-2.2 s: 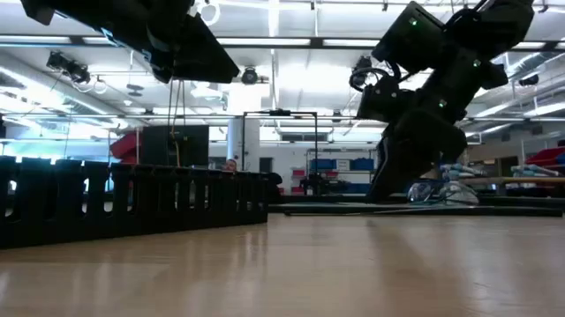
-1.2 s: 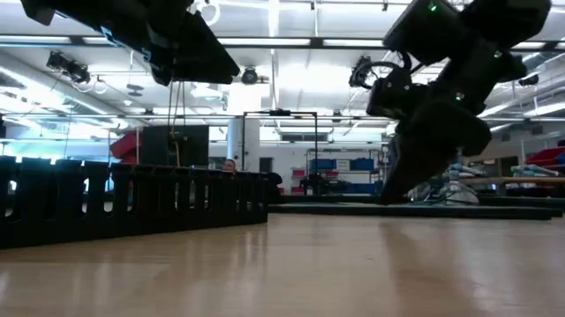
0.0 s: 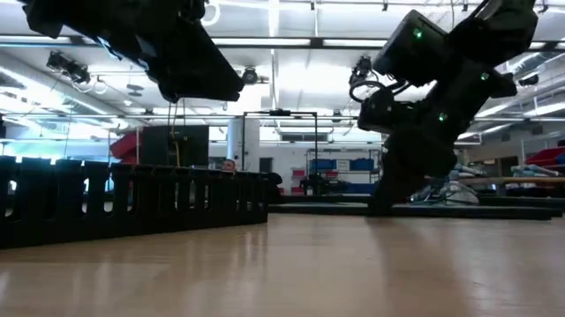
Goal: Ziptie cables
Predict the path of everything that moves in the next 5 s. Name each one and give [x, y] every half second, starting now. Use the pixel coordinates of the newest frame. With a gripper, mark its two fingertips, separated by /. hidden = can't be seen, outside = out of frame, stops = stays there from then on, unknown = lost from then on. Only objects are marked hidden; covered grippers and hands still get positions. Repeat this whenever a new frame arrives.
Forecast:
black zip tie: [426, 214] [405, 143] [385, 72] [368, 33] [356, 39] [345, 46] hidden hidden hidden hidden hidden
right gripper: [375, 214]/[368, 210] outside outside outside outside [305, 0]/[306, 1] outside outside outside outside outside

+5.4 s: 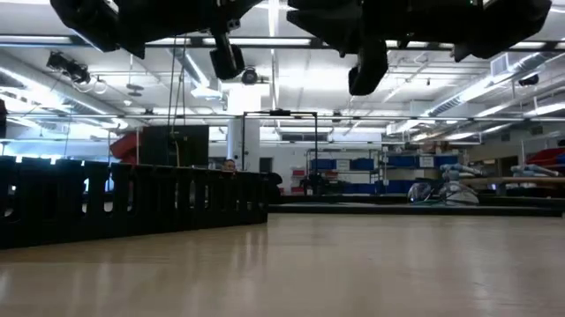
black zip tie: hidden [299, 46] [305, 92] [306, 68] [306, 57] [305, 46] [305, 35] [304, 40] [303, 45] [299, 46] [300, 40]
left gripper: [270, 0]/[267, 0] [283, 16]/[281, 22] [283, 24]/[282, 30] [298, 13]/[296, 19] [296, 23]/[294, 28] [294, 32]/[292, 38] [291, 41]/[290, 47] [290, 46]/[289, 51] [288, 46]/[287, 51] [291, 31]/[289, 39] [298, 19]/[297, 27]
right gripper: [287, 2]/[286, 16] [286, 5]/[285, 22] [284, 22]/[286, 40] [287, 25]/[288, 42] [288, 29]/[289, 46] [289, 33]/[290, 49] [290, 38]/[291, 53] [291, 42]/[293, 58] [291, 47]/[293, 60] [290, 46]/[289, 53] [289, 28]/[289, 35]

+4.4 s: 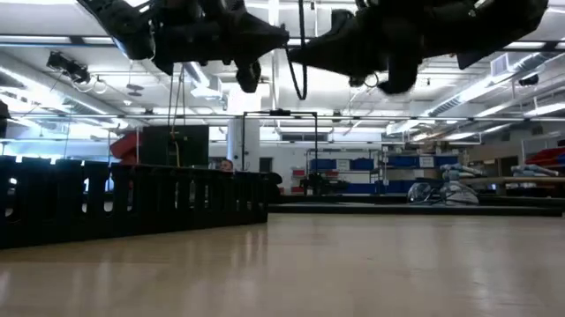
black zip tie: [298, 48] [301, 40] [295, 40] [291, 45] [289, 46] [288, 46] [287, 47] [286, 48] [286, 48] [287, 58] [286, 68]
left gripper: [289, 33]/[287, 41] [299, 20]/[298, 28] [295, 14]/[293, 22] [290, 22]/[289, 29] [289, 25]/[287, 31] [288, 26]/[286, 32] [288, 27]/[286, 33] [287, 28]/[285, 33] [287, 29]/[285, 35] [290, 43]/[288, 50] [291, 53]/[289, 61]
right gripper: [290, 51]/[289, 58] [290, 27]/[290, 34] [282, 30]/[282, 38] [278, 36]/[279, 44] stops

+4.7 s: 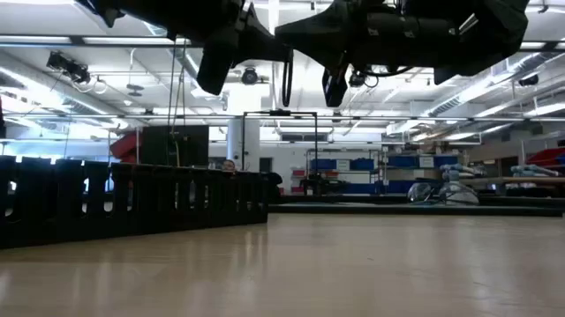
black zip tie: [287, 65] [285, 70] [284, 75] [282, 80] [280, 76] [277, 72] [274, 74] [269, 90] [275, 92] stops
left gripper: [292, 52]/[290, 60] [290, 54]/[288, 61] [288, 56]/[285, 63] [285, 59]/[282, 66] [284, 55]/[282, 63] [284, 52]/[281, 60] [282, 55]/[279, 63] [277, 70]/[275, 77] [282, 71]/[279, 79] stops
right gripper: [275, 29]/[275, 36] [276, 39]/[277, 46] [277, 48]/[278, 56] [277, 54]/[278, 61] [277, 50]/[278, 58] [282, 47]/[279, 66] [290, 44]/[282, 75] [290, 28]/[282, 55] [289, 29]/[281, 52] [287, 32]/[282, 53] [285, 40]/[284, 48]

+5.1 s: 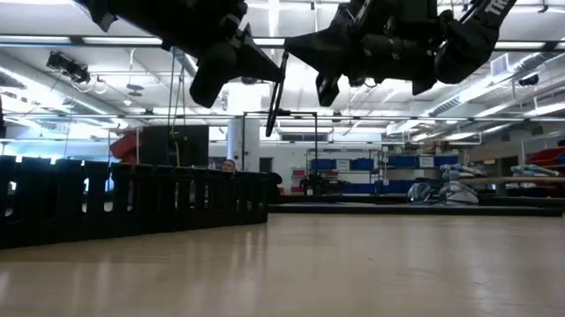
black zip tie: [277, 92] [278, 97] [278, 101] [272, 93] [265, 81] [227, 81] [185, 96] [170, 114] [171, 116] [175, 123] [180, 137]
bundle of multicolored cables: [335, 203] [335, 203] [335, 203] [335, 203] [335, 203] [335, 203] [335, 203] [335, 202] [331, 198] [319, 183] [311, 173]
left gripper: [284, 75]/[282, 82] [284, 84]/[282, 91] [284, 92]/[282, 99] [277, 86]/[275, 93] [268, 75]/[266, 82] [231, 75]/[229, 81] [190, 89]/[187, 95] [175, 107]/[172, 113] [175, 109]/[173, 114] [180, 115]/[178, 121] [185, 126]/[182, 132]
right gripper: [284, 41]/[284, 47] [284, 42]/[284, 47] [283, 43]/[284, 48] [289, 56]/[287, 66] [296, 72]/[291, 87] [284, 107]/[281, 121] [260, 155]/[262, 162] [239, 194]/[246, 197] [238, 190]/[243, 193] [245, 161]/[250, 164] [242, 144]/[247, 148]

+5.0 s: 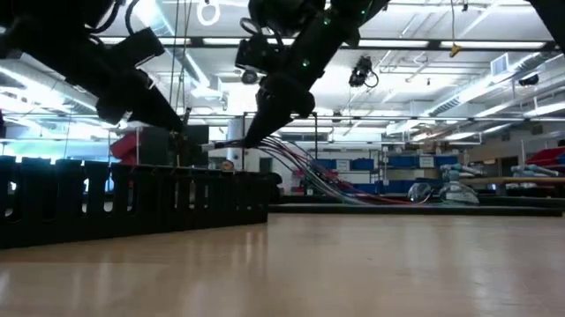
black zip tie: [180, 137] [214, 126] [224, 125] [223, 141] [225, 147] [227, 150] [225, 156] [228, 155] stops
bundle of multicolored cables: [311, 173] [300, 169] [294, 177] [292, 189] [291, 192] stops
left gripper: [185, 126]/[182, 132] [216, 116]/[214, 123] [228, 113]/[225, 119] [228, 130]/[225, 135] [230, 136]/[227, 141] [231, 139]/[228, 145] [229, 143]/[227, 149] [233, 142]/[230, 148] stops
right gripper: [242, 144]/[247, 148] [230, 136]/[236, 140] [231, 136]/[238, 141] [277, 151]/[282, 155] [295, 174]/[301, 177] [300, 189]/[307, 191] [287, 170]/[292, 172] [281, 181]/[286, 184] [297, 190]/[305, 193] [265, 162]/[270, 166] [248, 130]/[251, 138]

